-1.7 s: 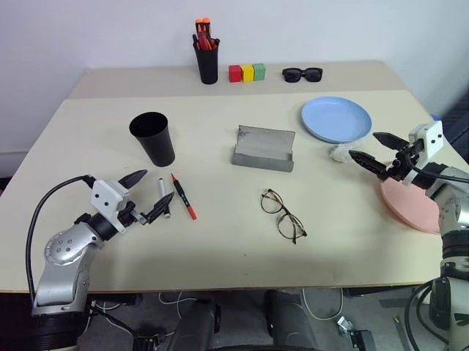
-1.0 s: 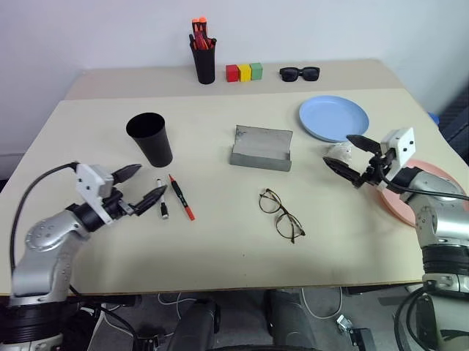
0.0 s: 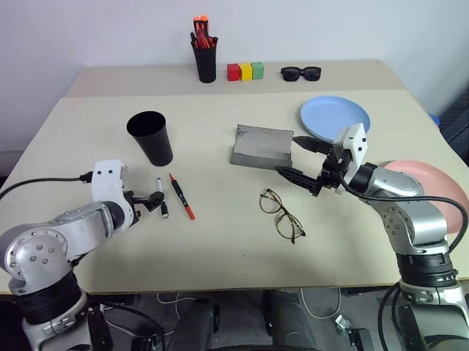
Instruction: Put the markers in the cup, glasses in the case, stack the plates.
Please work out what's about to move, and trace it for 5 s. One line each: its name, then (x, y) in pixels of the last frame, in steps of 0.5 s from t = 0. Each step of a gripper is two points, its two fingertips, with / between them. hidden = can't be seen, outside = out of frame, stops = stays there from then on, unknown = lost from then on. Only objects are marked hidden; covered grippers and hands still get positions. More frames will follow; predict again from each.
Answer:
white marker with black cap: (164, 198) (166, 186) (168, 173) (173, 144) (156, 115) (140, 86) (130, 68) hidden hidden hidden (154, 145)
left gripper: (145, 190)/(163, 195) (152, 187)/(165, 191) (159, 183)/(166, 187) (166, 162)/(171, 164) (153, 134)/(159, 136) (141, 107)/(147, 108) (128, 94)/(145, 96) (127, 106)/(163, 111) (160, 132)/(191, 139) (166, 156)/(192, 159) (172, 181)/(192, 178)
right gripper: (292, 138)/(274, 167) (297, 140)/(280, 168) (303, 142)/(285, 169) (308, 141)/(294, 169) (307, 137)/(292, 167) (305, 134)/(290, 164) (305, 132)/(290, 162) (307, 132)/(291, 163) (309, 135)/(293, 165) (304, 136)/(289, 166) (300, 137)/(284, 167)

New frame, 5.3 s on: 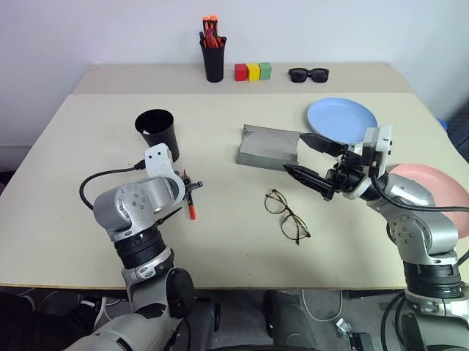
red and black marker: (189, 195) (194, 106) (136, 66) (181, 99) (236, 125) (244, 142) stops
left gripper: (184, 188)/(190, 186) (192, 90)/(199, 88) (129, 47)/(138, 48) (129, 67)/(154, 73) (129, 78)/(166, 88) (130, 81)/(166, 91) (136, 86)/(170, 95) (143, 87)/(177, 97) (176, 69)/(210, 77) (222, 108)/(254, 107) (220, 134)/(251, 132)
right gripper: (299, 135)/(283, 165) (307, 117)/(289, 143) (304, 131)/(288, 156) (305, 130)/(288, 156) (305, 127)/(288, 154) (306, 126)/(289, 154) (306, 127)/(289, 155) stops

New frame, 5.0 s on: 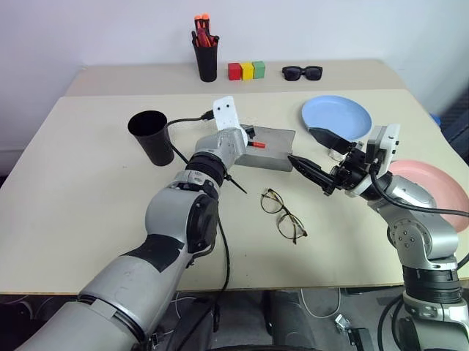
red and black marker: (244, 142) (244, 142) (244, 142) (245, 142) (245, 142) (247, 143) (249, 144) (254, 151) (232, 170) stops
gray glasses case: (264, 148) (264, 148) (264, 148) (266, 148) (267, 148) (268, 150) (270, 152) (272, 159) (248, 178) stops
left gripper: (220, 134)/(251, 132) (219, 138)/(247, 134) (222, 138)/(247, 135) (227, 135)/(251, 135) (232, 132)/(255, 135) (238, 142)/(253, 146) (242, 149)/(251, 152) (234, 154)/(241, 156) (214, 170)/(221, 172) (199, 164)/(225, 169) (185, 160)/(215, 156)
right gripper: (308, 129)/(287, 156) (307, 132)/(287, 157) (307, 133)/(287, 158) (306, 133)/(286, 159) (306, 133)/(286, 159) (308, 134)/(287, 161) (310, 136)/(289, 162) (309, 136)/(288, 162) (307, 137)/(287, 162) (305, 135)/(285, 161) (300, 136)/(281, 162)

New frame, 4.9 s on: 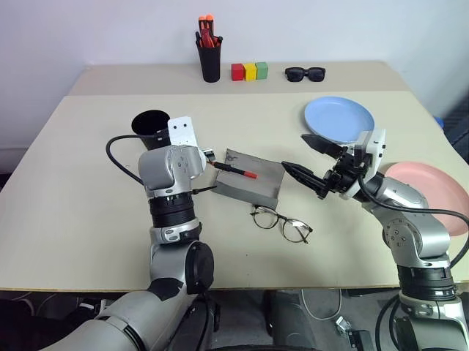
red and black marker: (232, 170) (232, 170) (232, 170) (232, 170) (220, 166) (221, 169) (219, 168) (219, 148) (206, 59) (163, 59) (141, 73)
left gripper: (182, 161)/(213, 157) (196, 156)/(226, 150) (198, 164)/(225, 158) (201, 165)/(225, 160) (212, 164)/(221, 162) (212, 165)/(224, 162) (212, 165)/(222, 162) (215, 147)/(221, 145) (201, 50)/(209, 49) (157, 51)/(166, 51) (135, 65)/(144, 65)

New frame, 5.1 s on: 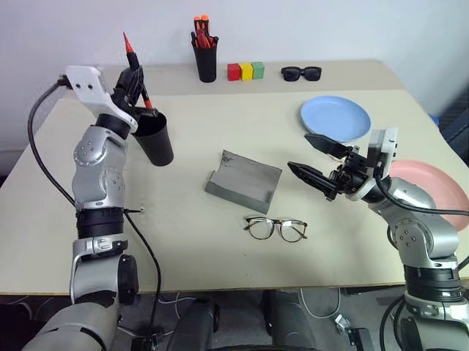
red and black marker: (138, 75) (144, 97) (149, 112) (153, 126) stops
gray glasses case: (244, 181) (244, 181) (244, 181) (244, 181) (242, 180) (238, 179) (225, 186) (222, 187) stops
left gripper: (133, 67)/(141, 67) (138, 89)/(147, 88) (183, 116)/(192, 129) (228, 143)/(236, 169) (229, 164)/(234, 187) (231, 183)/(235, 195) (220, 200)/(223, 207) (222, 191)/(225, 207) (212, 182)/(214, 213) (190, 196)/(193, 230) (188, 194)/(193, 229)
right gripper: (304, 135)/(287, 162) (304, 135)/(287, 162) (307, 138)/(291, 165) (311, 141)/(294, 168) (315, 149)/(298, 177) (319, 158)/(302, 187) (319, 163)/(302, 193) (309, 168)/(294, 201) (299, 178)/(286, 214) (291, 199)/(283, 228) (282, 211)/(278, 226)

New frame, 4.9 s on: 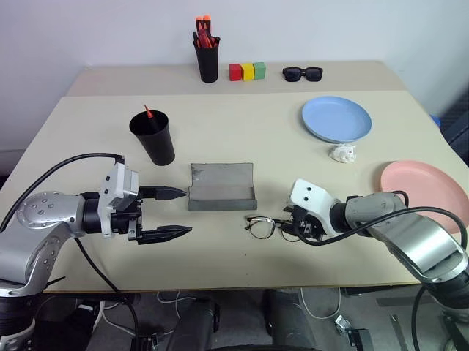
round tortoiseshell eyeglasses: (276, 228) (278, 227) (278, 221) (227, 159) (221, 179) (218, 195) stops
left gripper: (188, 194)/(192, 229) (188, 194)/(195, 230) (184, 190)/(191, 223) (151, 176)/(165, 203) (153, 180)/(167, 208) (156, 173)/(170, 202) (167, 157)/(180, 179) (202, 138)/(205, 141) (215, 146)/(218, 149) (213, 151)/(216, 154) (213, 158)/(216, 161)
right gripper: (283, 210)/(278, 227) (279, 217)/(278, 222) (278, 211)/(277, 214) (229, 152)/(227, 156) (222, 171)/(221, 177) (224, 171)/(217, 186) (244, 138)/(225, 165) (277, 165)/(263, 197) (275, 163)/(257, 194) (272, 161)/(255, 192) (270, 159)/(252, 191)

